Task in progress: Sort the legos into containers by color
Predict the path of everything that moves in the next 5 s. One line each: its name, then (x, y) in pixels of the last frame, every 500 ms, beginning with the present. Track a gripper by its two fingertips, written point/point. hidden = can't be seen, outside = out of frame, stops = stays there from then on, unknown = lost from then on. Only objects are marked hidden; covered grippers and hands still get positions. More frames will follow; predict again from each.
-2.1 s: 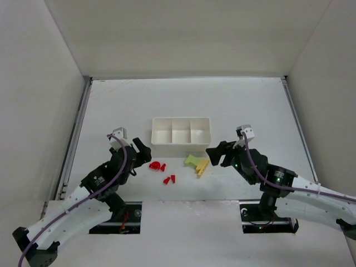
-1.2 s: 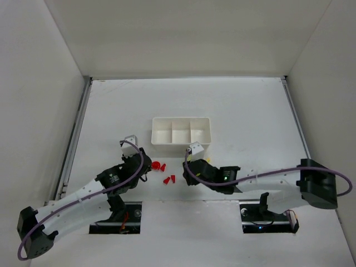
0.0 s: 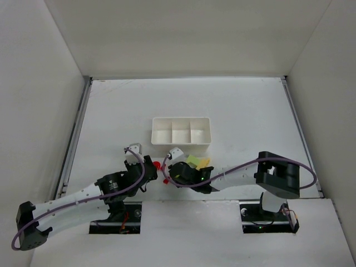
red rectangular lego: hidden (185, 153) (200, 140) (202, 139) stops
small red tapered lego: (166, 180) hidden hidden hidden hidden hidden (195, 142) stops
robot's left gripper: (145, 169)/(155, 167) (155, 176)/(165, 177) (160, 179)/(171, 181) (168, 178)/(172, 179) (189, 131)/(194, 131) (196, 129)/(205, 131) (162, 134)/(170, 132) (142, 168)/(154, 164) (147, 167)/(158, 162) (151, 165)/(157, 162) (146, 158)/(150, 156)
robot's right gripper: (173, 177)/(175, 175) (193, 126)/(196, 125) (196, 125)/(206, 123) (202, 127)/(213, 125) (226, 136)/(236, 139) (227, 135)/(236, 138) (222, 140)/(226, 140) (205, 146)/(211, 145) (185, 161)/(192, 158) (182, 163)/(190, 158) (187, 154)/(196, 150)

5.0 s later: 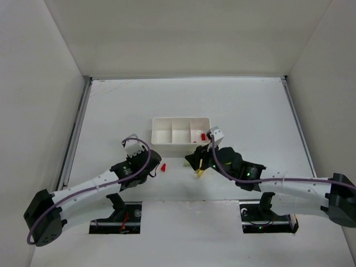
red arch lego: hidden (185, 126) (199, 132) (198, 132) (198, 132) (198, 132) hidden (198, 132) stops
small red tapered lego: (163, 167) (163, 167) (163, 167) (163, 167) hidden hidden (184, 127) hidden (200, 141) stops
robot's left gripper: (146, 160)/(150, 158) (179, 125)/(183, 123) (194, 124)/(204, 123) (155, 117)/(166, 113) (128, 153)/(137, 147) (127, 155)/(137, 150) (146, 157)/(155, 154) (161, 162)/(171, 161) (167, 161)/(177, 160) (164, 158)/(174, 156) (165, 159)/(175, 157)
robot's right gripper: (186, 156)/(194, 152) (205, 149)/(215, 148) (209, 150)/(220, 149) (175, 164)/(184, 160) (159, 169)/(171, 164) (164, 166)/(167, 165) (191, 121)/(195, 120) (196, 127)/(205, 125) (198, 145)/(211, 143) (196, 171)/(212, 169) (191, 169)/(207, 166)

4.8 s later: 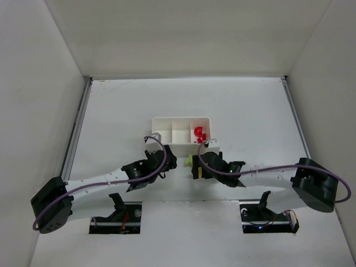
lime green curved lego: (188, 161) (186, 162) (184, 164) (181, 160) (175, 157) (172, 158) (171, 158) (172, 159) (171, 156) (170, 148) (170, 144)
lime green lego brick: (193, 160) (191, 162) (188, 164) (186, 160) (180, 158) (177, 158) (176, 159) (177, 160) (176, 157) (175, 149) (176, 143)
lime green lego brick: hidden hidden hidden (190, 160) (184, 159) (182, 160) (181, 161) (181, 161) (180, 158) (179, 150) (181, 143)
yellow lego piece: (202, 167) hidden (197, 169) hidden (189, 163) (188, 164) (187, 164) (187, 165) hidden (186, 145) (188, 143)
robot's left gripper: (165, 159)/(175, 157) (165, 160)/(175, 158) (163, 162)/(173, 160) (166, 163)/(176, 159) (161, 152)/(166, 146) (164, 158)/(170, 153) (164, 156)/(169, 151) (169, 159)/(174, 156) (170, 154)/(173, 152) (169, 148)/(171, 145) (170, 141)/(170, 138)
robot's right gripper: (192, 171)/(209, 168) (193, 169)/(205, 166) (189, 174)/(202, 169) (190, 169)/(200, 165) (184, 166)/(193, 162) (180, 168)/(189, 163) (180, 168)/(189, 163) (180, 169)/(189, 163) (179, 167)/(187, 161) (176, 159)/(188, 153) (176, 150)/(182, 149)

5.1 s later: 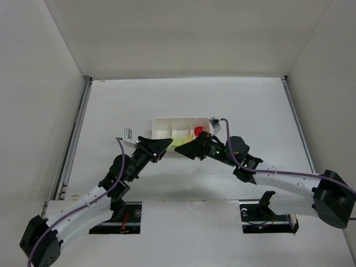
lime green curved lego: (171, 144) (172, 145) (174, 146) (170, 142) hidden (164, 137) stops
lime green lego brick: (176, 142) (178, 144) hidden hidden (187, 144) hidden (182, 153) stops
lime green lego brick: (181, 142) hidden hidden hidden hidden hidden (186, 154) stops
yellow lego piece: (189, 143) (192, 148) (194, 146) (198, 145) (200, 145) (198, 147) (194, 152) stops
robot's left gripper: (171, 142)/(171, 139) (174, 143)/(174, 140) (175, 144)/(175, 141) (167, 138)/(168, 136) (159, 131)/(165, 128) (160, 133)/(169, 128) (170, 151)/(175, 146) (175, 152)/(178, 148) stops
robot's right gripper: (175, 149)/(181, 148) (176, 144)/(179, 146) (179, 142)/(180, 143) (184, 141)/(186, 143) (185, 142)/(187, 143) (184, 146)/(186, 147) (179, 150)/(180, 153) (178, 149)/(178, 152) (178, 148)/(178, 152) stops

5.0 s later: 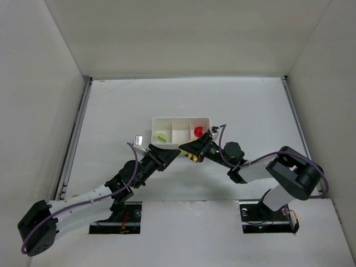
lime green lego brick: (182, 151) (181, 151) (180, 148) (180, 147) (176, 143) (168, 132) (164, 133) (162, 139) stops
lime green lego brick: (186, 151) (185, 152) (184, 149) (185, 149) (188, 145) (190, 146) (190, 147) (189, 146) (188, 145) stops
robot's left gripper: (177, 152)/(179, 150) (178, 152)/(179, 150) (176, 151)/(177, 149) (176, 151)/(178, 149) (176, 151)/(177, 149) (163, 138)/(166, 135) (158, 136)/(166, 131) (172, 145)/(178, 142) (180, 147)/(184, 144) (181, 146)/(184, 143) (181, 145)/(184, 142)
robot's right gripper: (179, 146)/(179, 150) (178, 147)/(178, 152) (181, 145)/(180, 151) (183, 147)/(183, 151) (184, 147)/(184, 149) (190, 145)/(190, 147) (191, 147)/(192, 149) (188, 145)/(189, 148) (186, 144)/(187, 147) (185, 143)/(184, 146) (185, 141)/(184, 145)

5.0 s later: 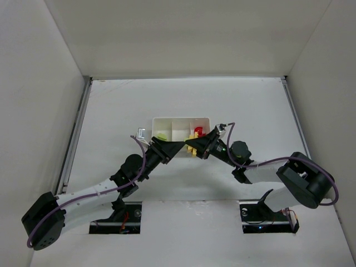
lime green lego brick: (187, 143) (189, 142) (186, 145) (186, 144) (186, 144) (185, 143) (183, 140) (184, 141) (184, 141) (172, 135) (169, 135)
robot's left gripper: (181, 145)/(184, 142) (180, 148)/(183, 144) (182, 149)/(185, 146) (183, 148)/(185, 146) (183, 148)/(185, 145) (183, 147)/(184, 144) (180, 144)/(181, 142) (181, 146)/(183, 144) (181, 146)/(182, 144) (166, 135)/(168, 132) (162, 134)/(169, 130)
robot's right gripper: (185, 141)/(184, 145) (188, 140)/(187, 144) (186, 143)/(185, 147) (185, 143)/(185, 147) (184, 143)/(184, 147) (185, 142)/(183, 148) (188, 139)/(187, 145) (188, 143)/(189, 146) (188, 142)/(189, 145) (194, 140)/(194, 142) (195, 143)/(195, 145)

